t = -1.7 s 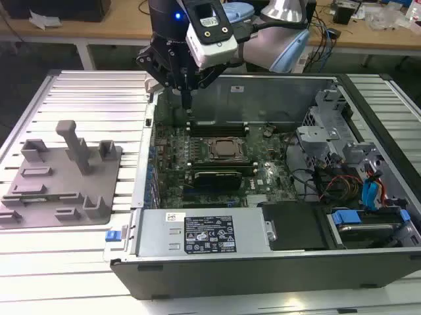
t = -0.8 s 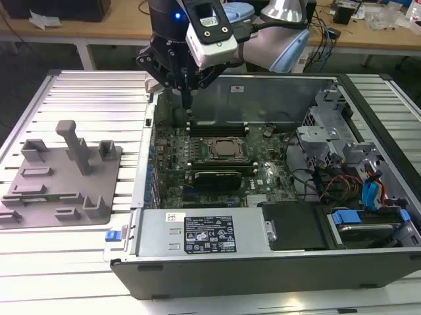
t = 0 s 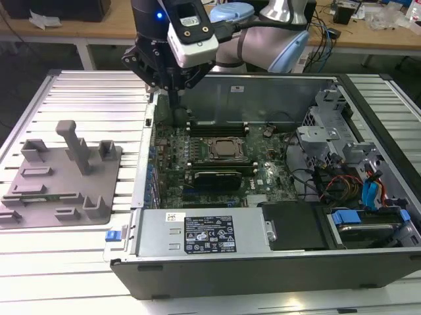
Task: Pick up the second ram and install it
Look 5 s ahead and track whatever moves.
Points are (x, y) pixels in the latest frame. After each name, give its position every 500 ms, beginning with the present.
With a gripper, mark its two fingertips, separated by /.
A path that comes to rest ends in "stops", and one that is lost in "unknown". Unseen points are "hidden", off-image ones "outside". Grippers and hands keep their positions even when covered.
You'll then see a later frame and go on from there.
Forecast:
gripper: (174, 115)/(174, 115) (165, 115)/(165, 115) (158, 115)/(158, 115) (152, 115)/(152, 115) (146, 116)/(146, 116) (140, 116)/(140, 116) (133, 116)/(133, 116) (126, 116)/(126, 116) (119, 116)/(119, 116) (113, 116)/(113, 116) (103, 116)/(103, 116)

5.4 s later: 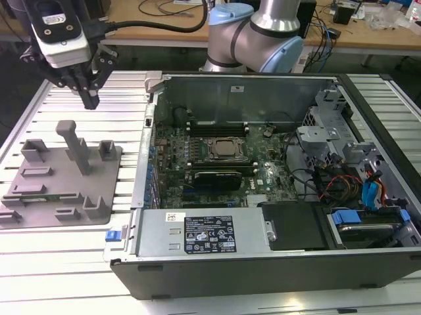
gripper: (95, 116)/(95, 116) (87, 116)/(87, 116) (79, 117)/(79, 117) (73, 117)/(73, 117) (65, 117)/(65, 117) (59, 118)/(59, 118) (53, 118)/(53, 118) (47, 119)/(47, 119) (43, 120)/(43, 120) (36, 120)/(36, 120) (29, 122)/(29, 122)

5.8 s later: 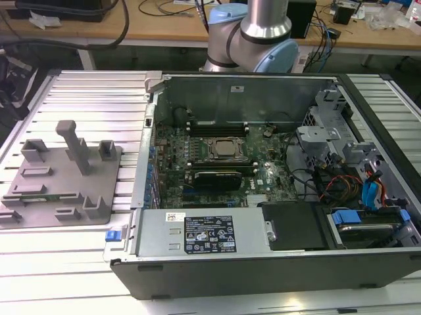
gripper: (21, 127)/(21, 127) (16, 131)/(16, 131) (14, 133)/(14, 133) (12, 134)/(12, 134) (10, 142)/(10, 142) (10, 148)/(10, 148) (12, 152)/(12, 152) stops

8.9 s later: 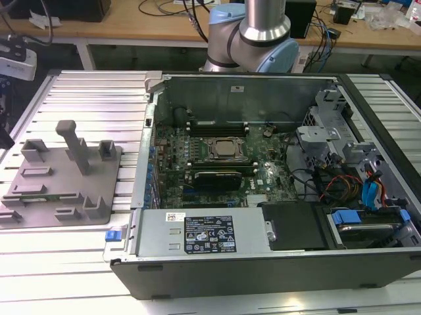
gripper: (6, 157)/(6, 157) (7, 159)/(7, 159) (8, 161)/(8, 161) (11, 165)/(11, 165) (14, 169)/(14, 169) (17, 173)/(17, 173) (20, 176)/(20, 176) (22, 180)/(22, 180) (26, 186)/(26, 186) (25, 192)/(25, 192) (27, 198)/(27, 198)

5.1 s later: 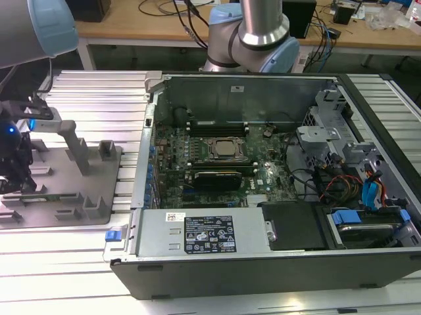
gripper: (28, 199)/(28, 199) (29, 200)/(29, 200) (30, 197)/(28, 203) (34, 200)/(31, 209) (36, 203)/(33, 211) (34, 203)/(31, 211) (33, 205)/(31, 209) stops

